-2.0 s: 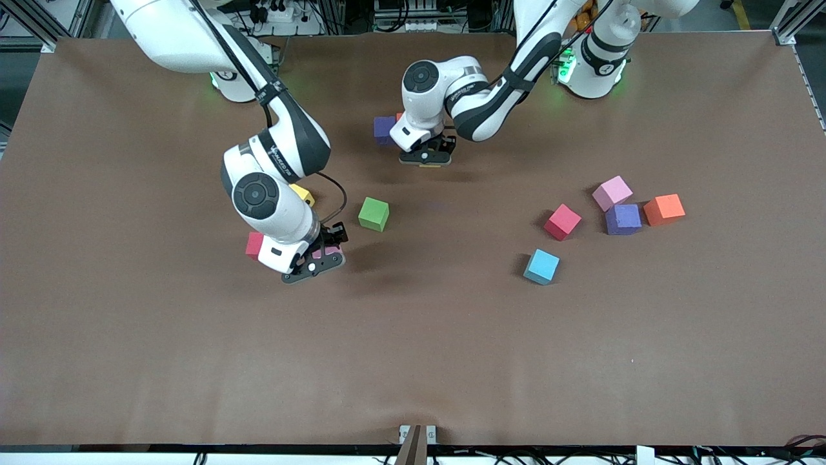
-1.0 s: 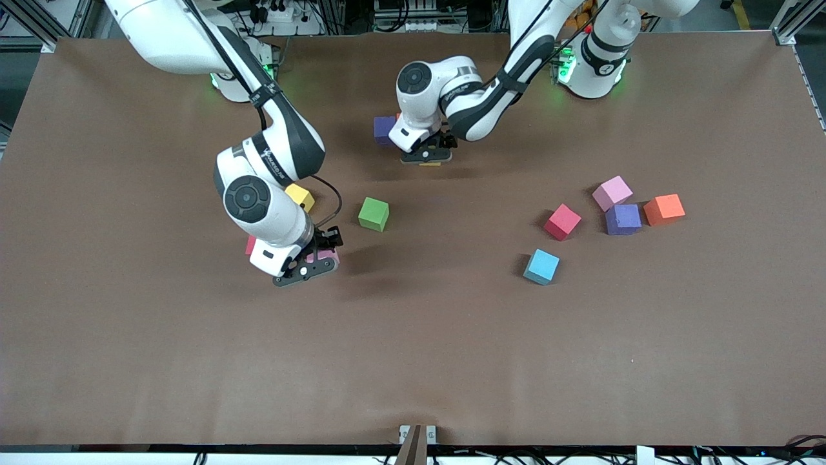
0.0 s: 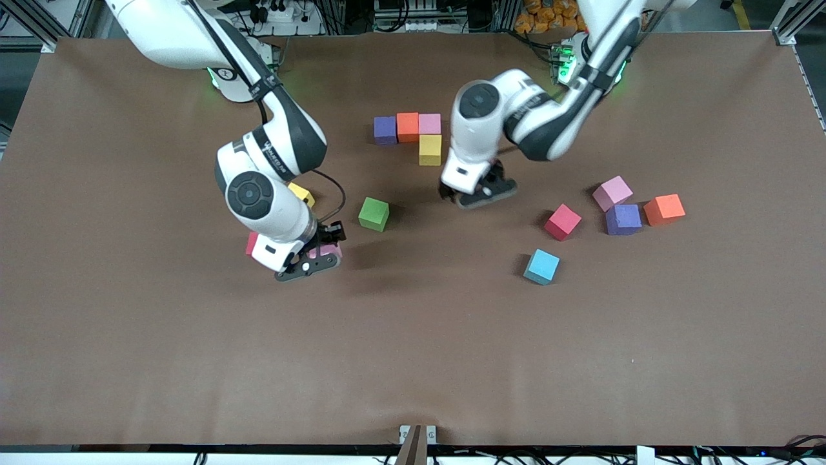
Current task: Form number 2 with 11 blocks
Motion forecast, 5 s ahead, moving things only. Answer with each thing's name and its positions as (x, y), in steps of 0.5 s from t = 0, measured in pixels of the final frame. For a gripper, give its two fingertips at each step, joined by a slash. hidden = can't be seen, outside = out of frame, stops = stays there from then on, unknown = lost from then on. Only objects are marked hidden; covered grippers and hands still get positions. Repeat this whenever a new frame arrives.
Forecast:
pink cube: (324, 251) (356, 230) (389, 210) (419, 192) hidden hidden hidden (431, 170) stops
robot's left gripper: (454, 201)/(487, 190) (504, 239)/(541, 234) (522, 252)/(558, 260) (521, 257)/(555, 269) (523, 259)/(557, 271) (526, 259)/(559, 272) (528, 262)/(555, 272) (531, 265)/(551, 273) (532, 268)/(551, 275) (535, 272)/(555, 279) (534, 260)/(556, 266)
robot's right gripper: (315, 249)/(336, 243) (343, 231)/(364, 226) (376, 208)/(397, 205) (410, 197)/(430, 195) (419, 184)/(438, 182) (421, 175)/(440, 173) (420, 174)/(439, 171) (420, 172)/(439, 169) (421, 170)/(439, 167) (416, 170)/(444, 166) (417, 173)/(449, 169)

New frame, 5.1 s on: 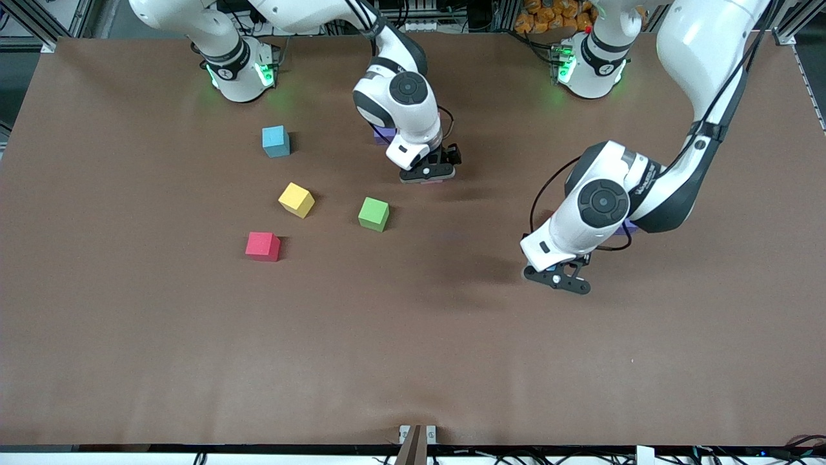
light blue cube: (550, 266) hidden hidden hidden hidden hidden (413, 174) (409, 171) stops
green cube: (374, 214) (374, 214) (374, 214) (373, 218) (367, 223) (345, 237) (331, 244) (323, 244) (324, 240) (317, 242) (302, 246)
robot's left gripper: (534, 258)/(556, 263) (523, 237)/(545, 239) (480, 210)/(501, 206) (461, 196)/(480, 188) (447, 187)/(463, 174) (432, 189)/(440, 171) (410, 177)/(412, 159) (411, 178)/(410, 160) (411, 177)/(410, 159) (406, 179)/(405, 161) (402, 176)/(401, 158)
robot's right gripper: (417, 174)/(449, 170) (375, 200)/(409, 203) (360, 206)/(392, 214) (358, 211)/(389, 219) (362, 217)/(382, 222) (330, 240)/(351, 243) (320, 244)/(341, 246) (311, 245)/(332, 242) (313, 244)/(333, 238) (312, 244)/(333, 238) (299, 247)/(319, 240)

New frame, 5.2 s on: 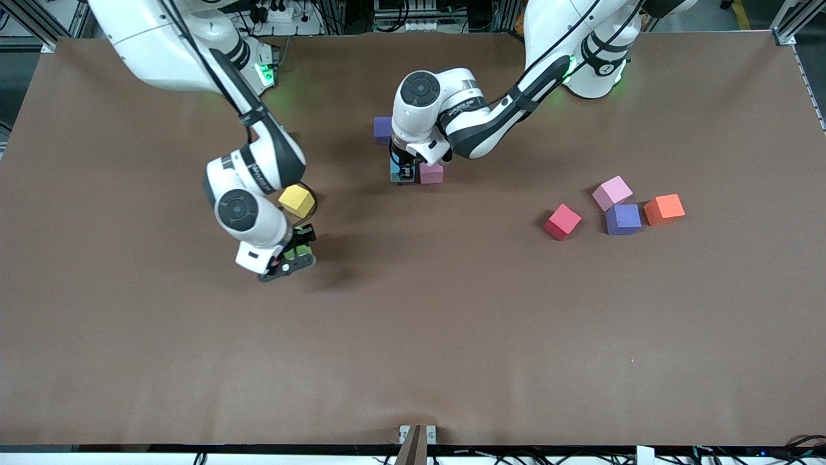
green cube: (297, 247) (284, 250) (283, 251) (283, 251) (283, 250) (284, 249) (285, 248) (285, 248) (289, 246) (292, 236) (294, 223)
robot's right gripper: (286, 251)/(306, 244) (271, 255)/(291, 247) (271, 255)/(291, 247) (271, 255)/(291, 247) (271, 255)/(291, 246) (272, 254)/(292, 245) (273, 253)/(293, 245) (274, 253)/(294, 244) (276, 252)/(296, 243) (286, 248)/(304, 236) (287, 233)/(304, 219)

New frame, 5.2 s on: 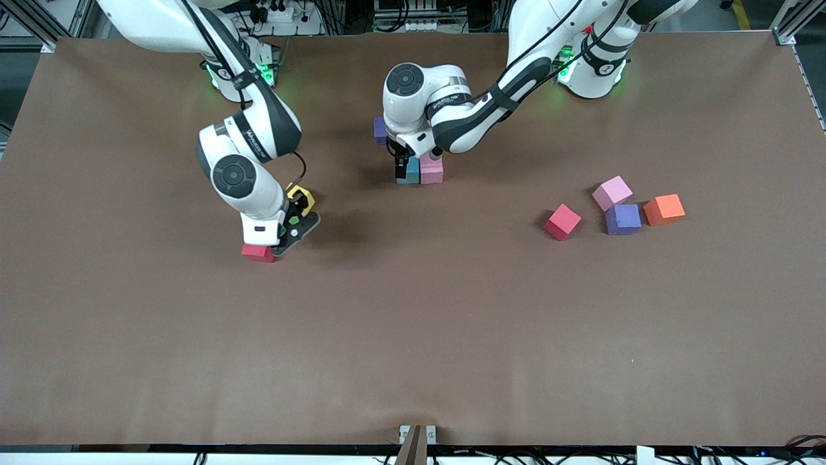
green cube: (294, 220) (277, 219) (299, 210) (338, 194) (371, 180) (376, 178) (381, 175) stops
robot's left gripper: (401, 174)/(402, 145) (410, 170)/(413, 138) (430, 182)/(438, 150) (473, 221)/(489, 189) (510, 236)/(534, 208) (551, 244)/(583, 221) (592, 241)/(631, 230) (573, 212)/(610, 220) (548, 201)/(580, 219) (551, 205)/(581, 226) (558, 214)/(588, 234)
robot's right gripper: (282, 231)/(298, 216) (267, 232)/(283, 217) (290, 226)/(302, 208) (347, 198)/(352, 179) (375, 191)/(376, 173) (384, 186)/(384, 167) (387, 183)/(386, 164) (389, 187)/(387, 158) (386, 190)/(385, 160) (362, 200)/(366, 168) (303, 238)/(317, 206)

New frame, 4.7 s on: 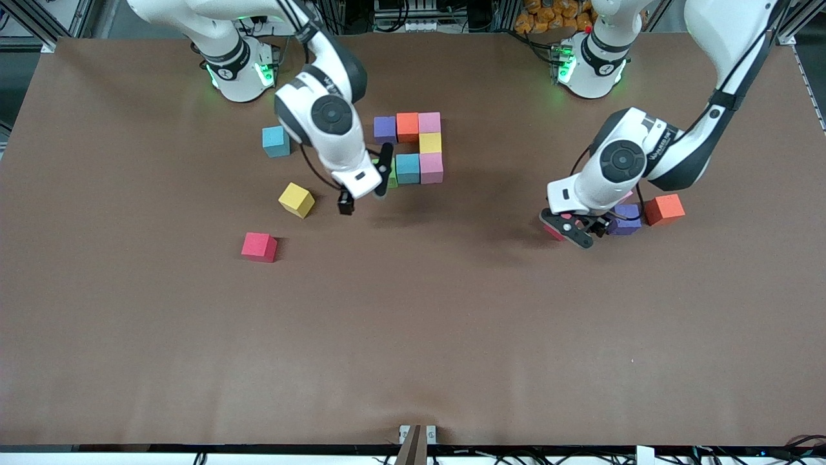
red cube: (563, 222) (563, 222) (563, 222) (563, 222) (563, 222) (562, 227) (563, 232) (534, 237) (486, 243) (448, 237) (410, 222)
robot's left gripper: (555, 209)/(586, 230) (555, 213)/(585, 233) (552, 212)/(580, 232) (554, 213)/(582, 233) (547, 212)/(575, 232) (550, 214)/(576, 232) (554, 223)/(572, 236) (515, 232)/(536, 242) (467, 241)/(489, 246) (425, 233)/(447, 234) (394, 223)/(416, 220)
robot's right gripper: (350, 208)/(356, 176) (274, 251)/(293, 219) (260, 261)/(281, 231) (249, 266)/(276, 239) (240, 266)/(268, 242) (237, 266)/(266, 243) (223, 266)/(256, 251) (217, 260)/(251, 258) (235, 251)/(268, 254) (241, 248)/(273, 251) (240, 259)/(261, 260)

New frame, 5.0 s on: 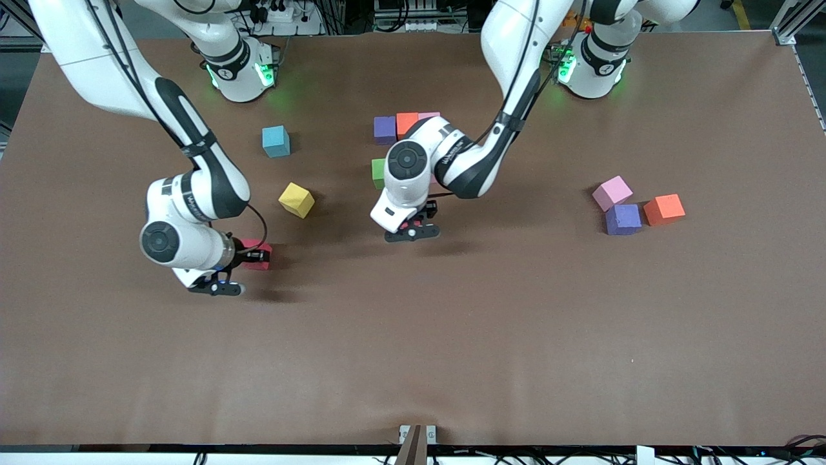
red cube: (412, 223) (395, 210) (387, 201) stops
red cube: (256, 254) (234, 273) (249, 272) (253, 271) (256, 270) (267, 267) (306, 254) (362, 236) (388, 226) stops
robot's left gripper: (396, 223)/(418, 221) (381, 211)/(402, 209) (375, 202)/(395, 199) (374, 199)/(394, 196) (371, 199)/(398, 196) (374, 202)/(407, 198) (424, 227)/(462, 215) (526, 260)/(564, 247) (583, 254)/(622, 245) (608, 242)/(645, 238) (606, 229)/(641, 226)
robot's right gripper: (243, 257)/(264, 258) (220, 276)/(242, 276) (238, 274)/(260, 274) (241, 273)/(263, 272) (242, 273)/(264, 272) (249, 271)/(271, 270) (292, 258)/(314, 255) (357, 236)/(378, 233) (377, 230)/(398, 228) stops

